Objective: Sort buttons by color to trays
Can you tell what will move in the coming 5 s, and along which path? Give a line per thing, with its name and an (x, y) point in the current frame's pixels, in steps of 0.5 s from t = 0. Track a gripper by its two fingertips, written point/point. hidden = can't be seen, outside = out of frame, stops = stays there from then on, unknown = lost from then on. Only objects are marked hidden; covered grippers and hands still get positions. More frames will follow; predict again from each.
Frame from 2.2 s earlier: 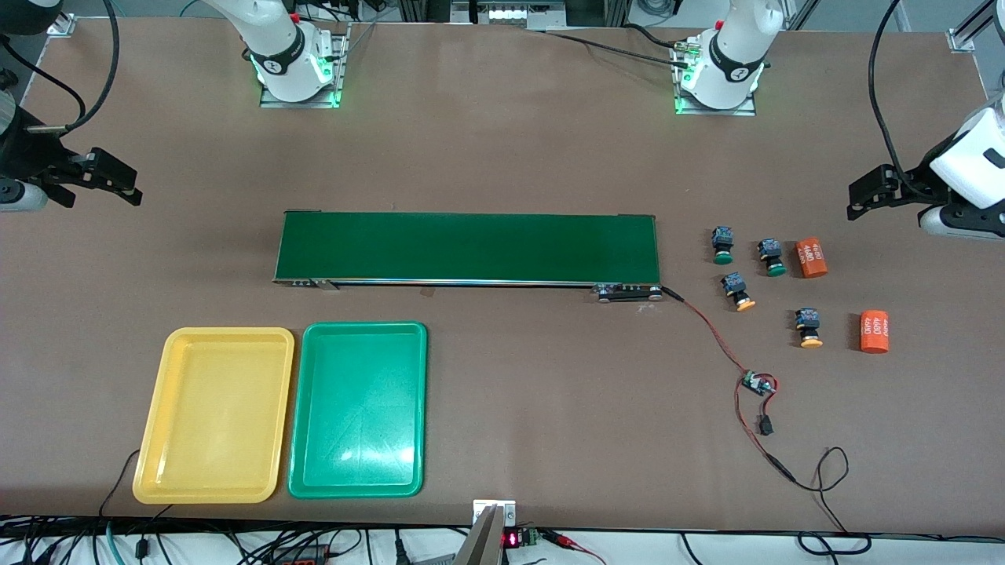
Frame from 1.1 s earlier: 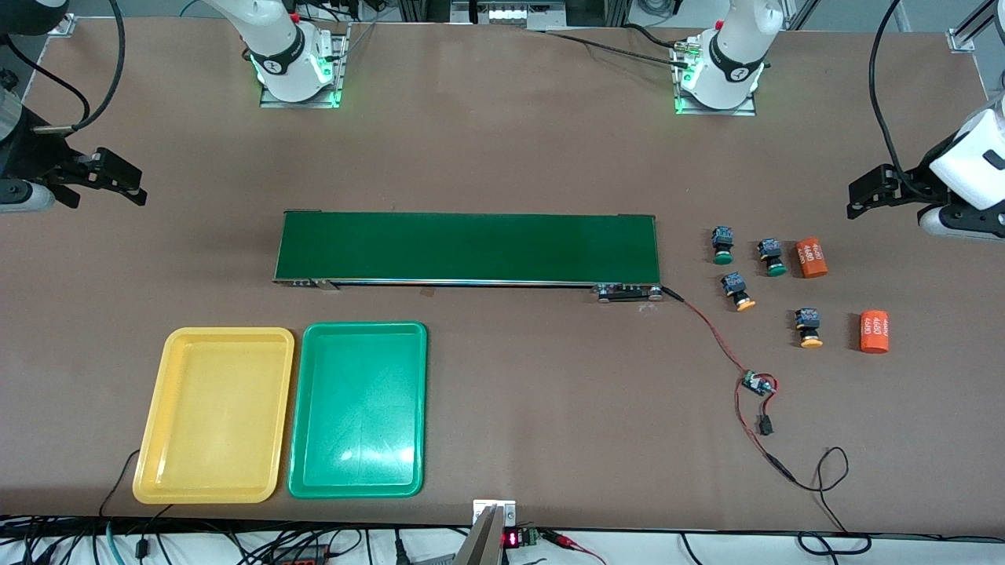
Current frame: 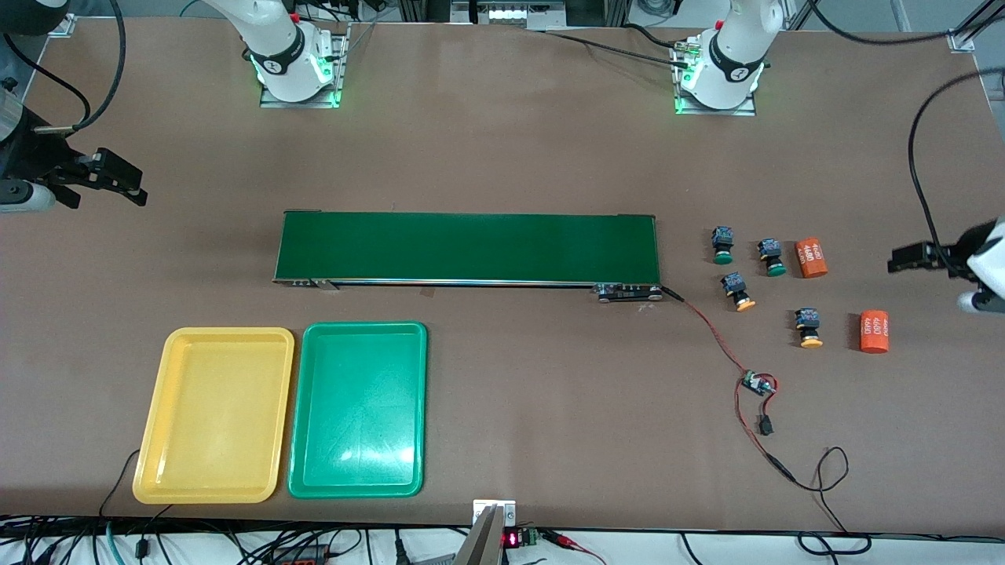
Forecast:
orange cylinder: (875, 331) (875, 331) (875, 331) (875, 333) (876, 341) (866, 332) (799, 320) (703, 298) (654, 274) (636, 257) (619, 240)
robot's left gripper: (892, 272)/(947, 277) (886, 324)/(937, 335) (861, 326)/(908, 336) (862, 326)/(897, 334) (864, 331)/(888, 338) (856, 322)/(879, 334) (805, 303)/(820, 324) (706, 288)/(712, 313) (639, 243)/(638, 267) (618, 227)/(616, 249) (624, 223)/(624, 257)

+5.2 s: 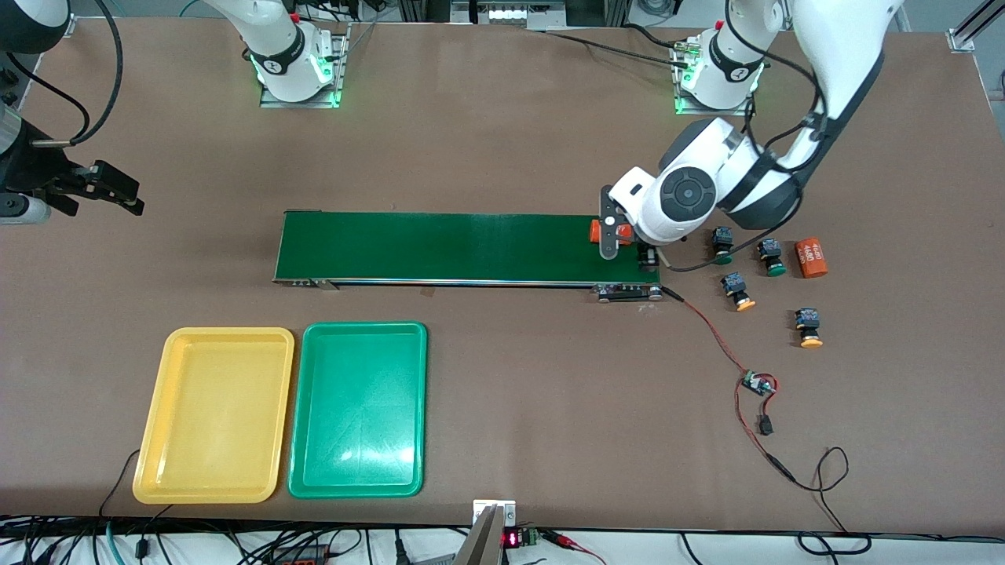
orange cylinder: (611, 232) (601, 238) (592, 248) (583, 249) (574, 248) (566, 245) (556, 244) (548, 243) (539, 243) (530, 243) (521, 243)
robot's left gripper: (638, 214)/(639, 257) (720, 209)/(735, 258) (783, 217)/(821, 260) (816, 221)/(873, 254) (834, 262)/(904, 269) (834, 270)/(902, 270) stops
robot's right gripper: (78, 211)/(138, 210) (78, 227)/(139, 227) (76, 232)/(137, 232) stops

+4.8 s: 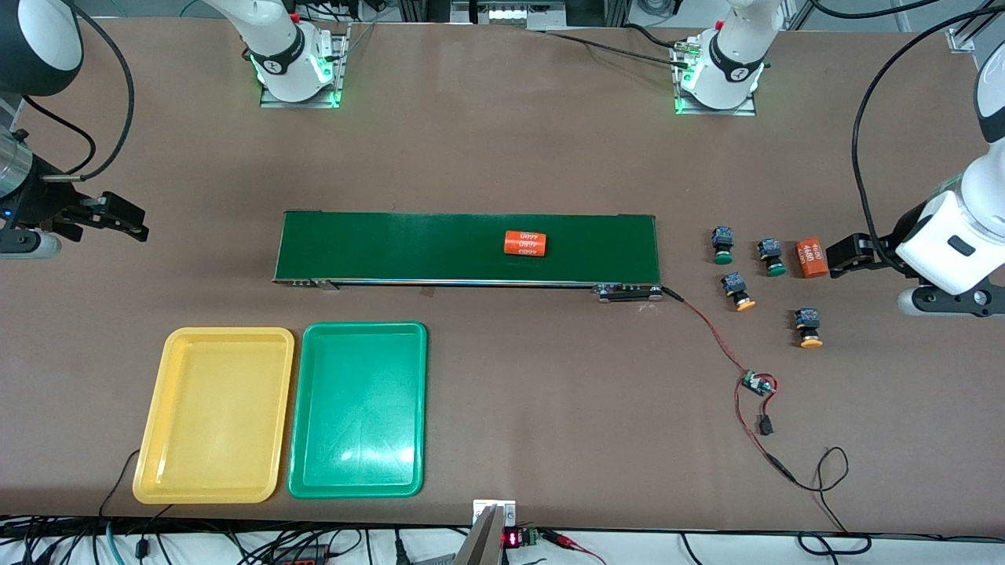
orange cylinder: (525, 243) (516, 243) (507, 243) (499, 243) (489, 243) (480, 243) (472, 243) (462, 242) (453, 242) (446, 242) (437, 242)
robot's left gripper: (834, 271)/(902, 271) (833, 270)/(901, 270) (831, 263)/(899, 263) (831, 251)/(898, 251) (804, 246)/(864, 248) (772, 278)/(820, 276) (729, 290)/(768, 287) (718, 289)/(747, 285) (725, 291)/(742, 289) (674, 270)/(694, 271) (590, 245)/(608, 248)

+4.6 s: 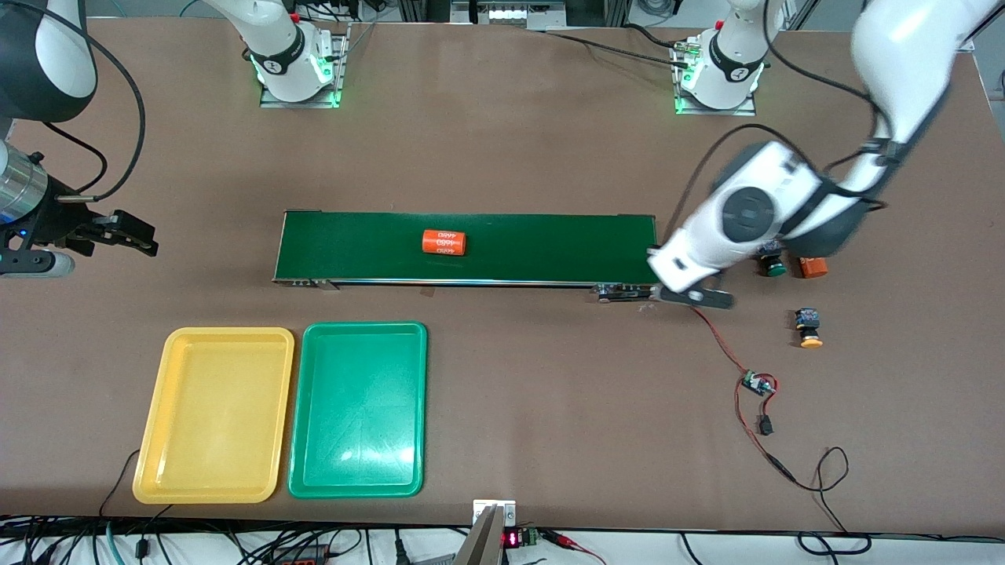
orange cylinder: (444, 242) (435, 242) (426, 242) (417, 242) (408, 242) (400, 242) (391, 242) (382, 242) (373, 242) (365, 242) (357, 241)
yellow push button: hidden hidden hidden (578, 248) (569, 248) (560, 248) (551, 248) (542, 248) (533, 248) (525, 248) (516, 248)
yellow push button: (809, 328) (809, 328) (809, 328) (809, 328) (809, 328) (787, 319) (752, 304) (718, 290) (665, 269) (609, 248) (608, 246)
robot's left gripper: (658, 264)/(677, 267) (586, 243)/(605, 246) (579, 248)/(618, 252) (679, 294)/(727, 287) (778, 330)/(825, 329) (782, 327)/(824, 329) (787, 320)/(810, 322) (736, 292)/(754, 297) (652, 257)/(670, 261) (610, 234)/(632, 237) (643, 255)/(689, 255)
robot's right gripper: (94, 251)/(152, 251) (89, 250)/(147, 251) (83, 249)/(141, 251) (83, 249)/(141, 251) (82, 249)/(141, 251) (83, 249)/(141, 251) (83, 249)/(141, 251) (83, 249)/(141, 251) (81, 249)/(139, 251) (72, 248)/(129, 251) (71, 248)/(129, 251)

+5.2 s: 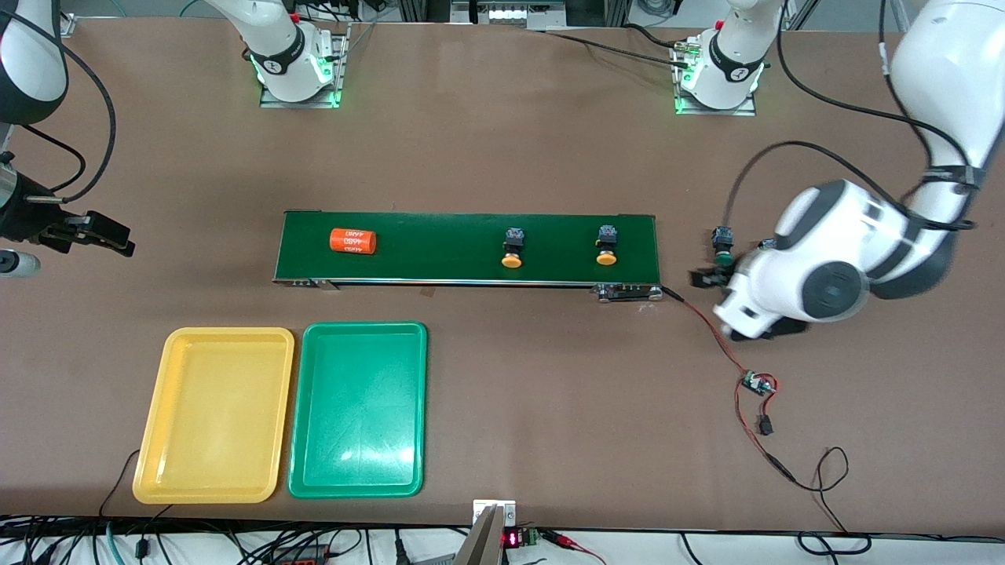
orange cylinder: (353, 240) (344, 240) (335, 240) (326, 240) (316, 240) (307, 240) (301, 240) hidden (275, 240) (257, 246) (241, 245)
orange cylinder: hidden (810, 257) (816, 257) (821, 256) (804, 253) hidden hidden (633, 246) (623, 246) (613, 243) (602, 239)
yellow push button: (512, 248) (504, 248) (495, 247) (486, 246) (476, 246) (467, 246) (457, 246) (448, 246) (440, 246) (431, 246) (421, 246)
yellow push button: (606, 245) (597, 245) (588, 245) (580, 245) (569, 245) (560, 245) (551, 245) (542, 245) (532, 245) (523, 245) (514, 244)
robot's left gripper: (703, 274)/(750, 266) (789, 278)/(834, 270) (803, 265)/(841, 261) (810, 260)/(828, 261) (793, 254)/(813, 262) (689, 237)/(707, 253) (640, 237)/(650, 257) (625, 236)/(631, 256) (632, 233)/(643, 268) (685, 248)/(713, 285) (700, 256)/(747, 269)
robot's right gripper: (71, 248)/(129, 251) (72, 248)/(129, 251) (80, 252)/(137, 255) (117, 252)/(172, 259) (132, 254)/(187, 260) (174, 258)/(225, 262) (250, 251)/(300, 252) (310, 244)/(359, 246) (362, 235)/(408, 243) (395, 227)/(439, 237) (397, 237)/(438, 246)

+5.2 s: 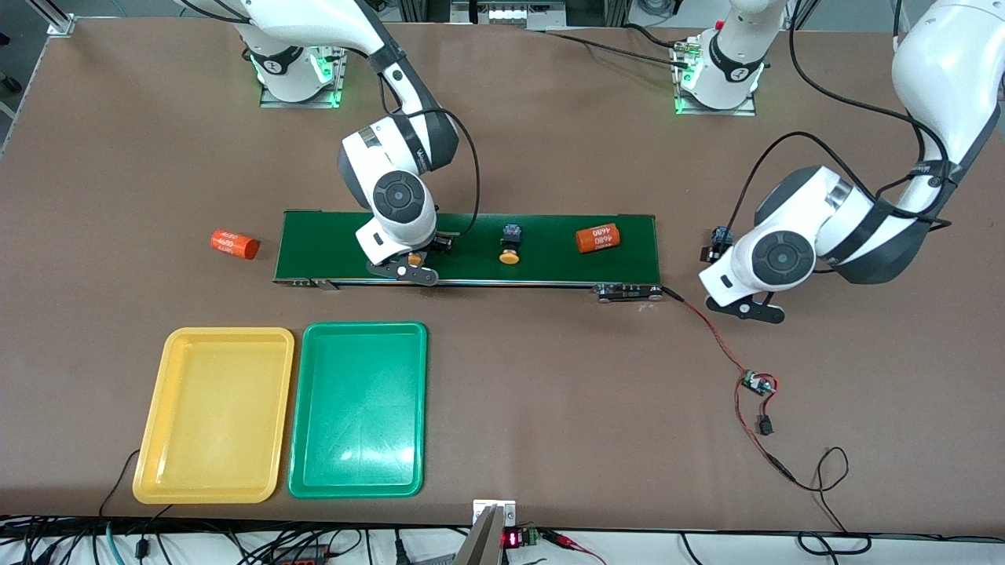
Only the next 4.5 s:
orange cylinder: (597, 237) (588, 238) (579, 240) (570, 241) (560, 242) (551, 242) (542, 242) (533, 242) (524, 242) (515, 242)
yellow push button: (416, 246) (408, 257) (343, 302) (293, 343) (252, 380) stops
yellow push button: (510, 243) (501, 243) (492, 243) (482, 243) (472, 243) (463, 243) (453, 243) (445, 243) (436, 243) (427, 243)
green push button: (722, 245) (722, 245) (722, 245) (718, 248) (713, 251) (640, 250) (614, 251) (610, 251) (601, 251) (592, 251)
robot's left gripper: (717, 257)/(764, 265) (717, 251)/(759, 254) (705, 240)/(743, 241) (709, 239)/(726, 240) (704, 244)/(722, 246) (620, 237)/(638, 239) (609, 245)/(644, 248) (664, 253)/(712, 250) (748, 279)/(794, 271) (763, 259)/(804, 255)
robot's right gripper: (401, 241)/(435, 249) (400, 249)/(418, 254) (339, 296)/(358, 304) (247, 346)/(267, 351) (237, 379)/(256, 379) (231, 382)/(271, 384) (244, 336)/(290, 341) (334, 267)/(377, 274) (388, 232)/(431, 241) (392, 228)/(433, 237)

